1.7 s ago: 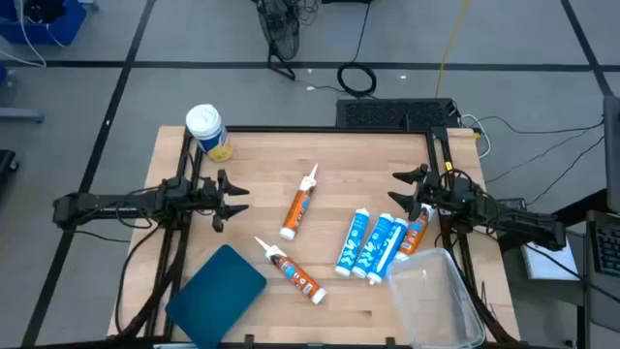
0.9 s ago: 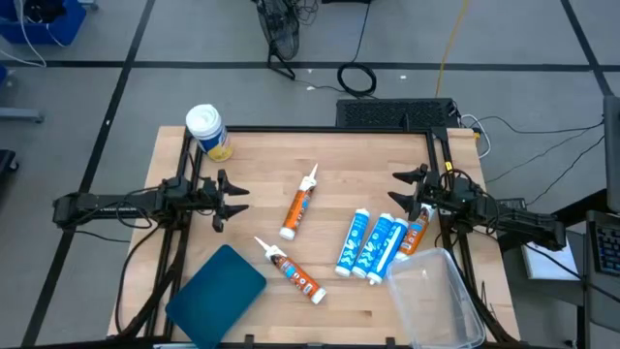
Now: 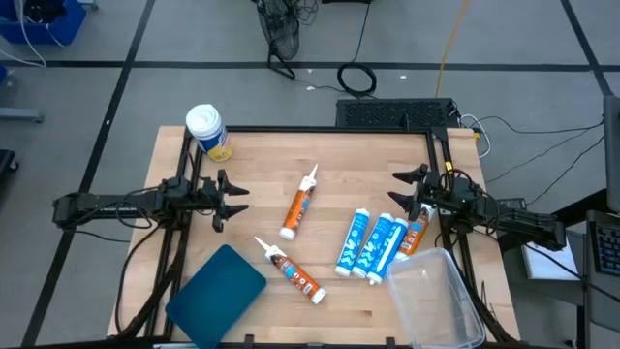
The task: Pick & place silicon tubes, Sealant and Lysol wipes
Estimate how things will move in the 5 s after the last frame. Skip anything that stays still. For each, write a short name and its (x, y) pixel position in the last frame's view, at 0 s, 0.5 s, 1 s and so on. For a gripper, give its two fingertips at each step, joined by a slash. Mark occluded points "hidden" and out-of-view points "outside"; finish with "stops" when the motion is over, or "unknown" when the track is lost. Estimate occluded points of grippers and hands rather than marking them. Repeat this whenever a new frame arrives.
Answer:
orange sealant tube with white nozzle: (417, 229) (417, 229) (417, 229) (417, 229) (417, 229) (417, 229) (417, 229) (417, 229) (417, 229) (414, 229) (403, 228)
blue silicone tube: (373, 245) (373, 245) (373, 245) (373, 245) (373, 245) (373, 245) (373, 245) (373, 245) (373, 245) (369, 245) (358, 242)
robot's right gripper: (385, 194)/(390, 178) (385, 194)/(390, 178) (385, 193)/(390, 177) (385, 193)/(390, 178) (385, 193)/(390, 177) (390, 184)/(393, 171) (388, 204)/(385, 189) (381, 204)/(392, 200) (409, 226)/(430, 225) (416, 228)/(437, 228) (395, 229)/(414, 230)

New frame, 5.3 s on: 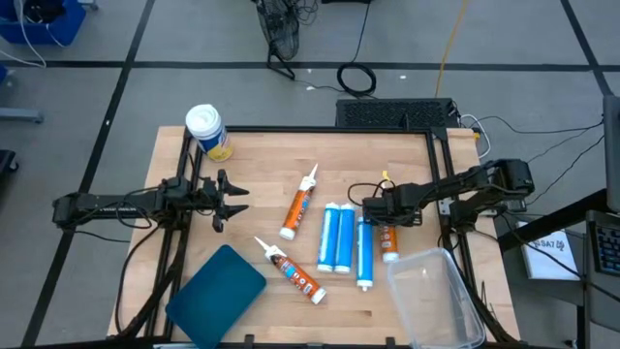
orange sealant tube with white nozzle: (387, 225) (387, 225) (376, 206) (343, 208) (349, 222) (347, 213) (333, 223) (328, 214) (328, 202) stops
blue silicone tube: (328, 238) (308, 234) (302, 233) (302, 233) (306, 233) (310, 234) (316, 235) (323, 236) (330, 238) (337, 239) (343, 240)
blue silicone tube: (345, 238) (324, 236) (317, 235) (317, 235) (320, 235) (325, 236) (332, 237) (339, 238) (347, 240) (354, 241) (360, 242)
blue silicone tube: (365, 252) (351, 251) (340, 251) (334, 250) (335, 250) (342, 251) (350, 252) (359, 252) (370, 253) (376, 253) (377, 254)
robot's right gripper: (382, 222)/(401, 223) (384, 223)/(396, 222) (361, 199)/(371, 197) (331, 211)/(333, 199) (337, 247)/(335, 233) (353, 185)/(363, 179) (320, 208)/(324, 198) (316, 217)/(318, 205) (317, 200)/(321, 187) (318, 210)/(322, 197) (322, 213)/(322, 199)

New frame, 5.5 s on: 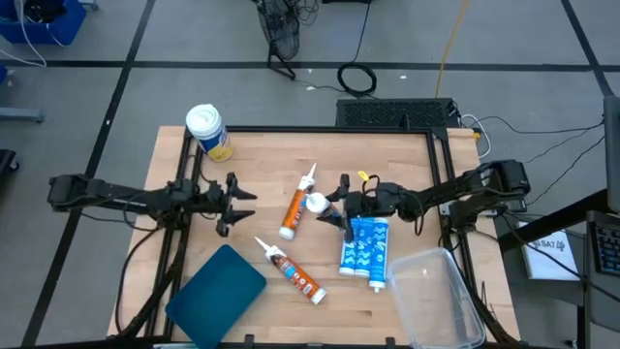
orange sealant tube with white nozzle: (325, 209) (317, 210) (310, 210) (294, 213) (247, 233) (229, 280) (227, 304) (226, 290) (231, 264) (211, 273) (191, 287)
robot's left gripper: (259, 198)/(257, 212) (288, 191)/(288, 206) (307, 191)/(309, 211) (300, 199)/(301, 216) (238, 227)/(241, 246) (219, 290)/(225, 307) (211, 306)/(215, 327) (211, 264)/(213, 286) (250, 245)/(250, 261) (209, 240)/(217, 251) (197, 258)/(209, 267)
robot's right gripper: (314, 215)/(313, 201) (297, 212)/(297, 199) (296, 212)/(297, 198) (296, 218)/(296, 202) (296, 227)/(297, 200) (296, 222)/(297, 196) (296, 226)/(297, 200) (296, 227)/(297, 200) (296, 222)/(297, 197) (296, 219)/(298, 194) (296, 214)/(299, 190)

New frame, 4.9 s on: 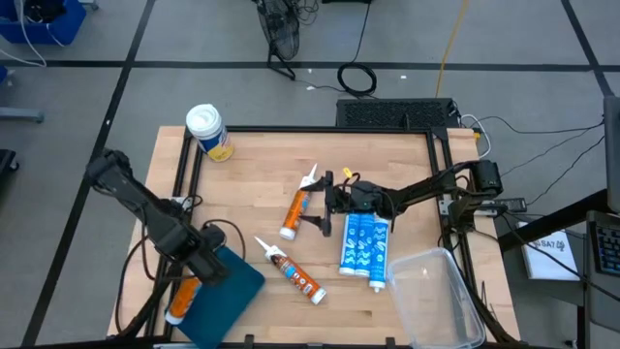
orange sealant tube with white nozzle: (190, 287) (195, 288) (205, 290) (215, 292) stops
orange sealant tube with white nozzle: (299, 206) (299, 206) (299, 206) (299, 206) (299, 206) (299, 206) (299, 206) (298, 206) (294, 206) (288, 201) (275, 201)
robot's left gripper: (197, 257)/(208, 267) (198, 258)/(210, 267) (185, 247)/(205, 261) (184, 243)/(200, 255) (203, 227)/(215, 239) (213, 214)/(226, 226) (288, 215)/(295, 229) (286, 208)/(296, 221) (279, 211)/(289, 228) (268, 205)/(274, 216) (261, 208)/(267, 220)
robot's right gripper: (296, 214)/(299, 190) (296, 214)/(299, 190) (296, 214)/(299, 190) (296, 215)/(299, 190) (315, 235)/(313, 210) (313, 226)/(315, 201) (320, 194)/(328, 170) (330, 193)/(338, 168) stops

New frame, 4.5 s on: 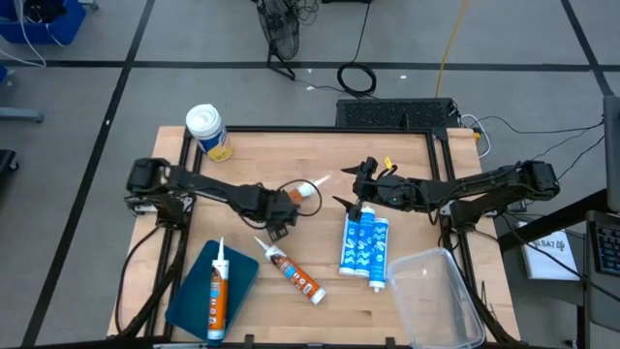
orange sealant tube with white nozzle: (288, 201) (275, 201) (244, 232) (269, 237) (292, 230) (305, 216) stops
robot's left gripper: (268, 205)/(274, 216) (261, 208)/(267, 220) (239, 241)/(248, 250) (246, 237)/(254, 250) (290, 234)/(291, 250) (294, 213)/(295, 228) (292, 215)/(293, 229) (281, 210)/(284, 228) (259, 205)/(265, 223) (264, 211)/(269, 231) (278, 210)/(281, 235)
robot's right gripper: (331, 194)/(340, 170) (332, 195)/(341, 172) (330, 193)/(340, 169) (321, 214)/(322, 187) (317, 225)/(314, 197) (320, 229)/(316, 200) (319, 218)/(317, 202) stops

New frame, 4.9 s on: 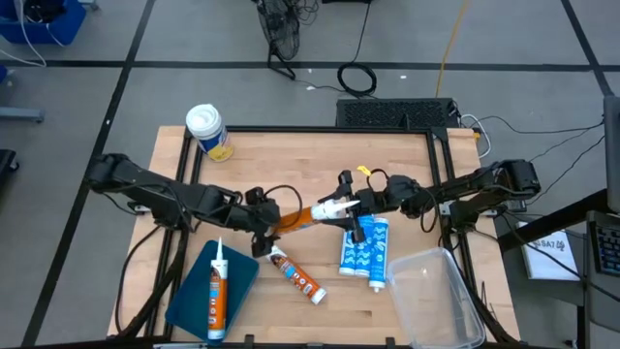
orange sealant tube with white nozzle: (307, 216) (307, 214) (306, 213) (282, 216) (264, 241) (248, 262) (245, 267) (242, 275) (243, 280) stops
robot's left gripper: (277, 212)/(280, 236) (291, 205)/(294, 229) (299, 208)/(299, 223) (270, 215)/(273, 229) (245, 242)/(251, 254) (241, 269)/(250, 275) (238, 275)/(248, 280) (235, 279)/(252, 292) (242, 275)/(251, 287) (253, 244)/(261, 262) (265, 236)/(269, 245)

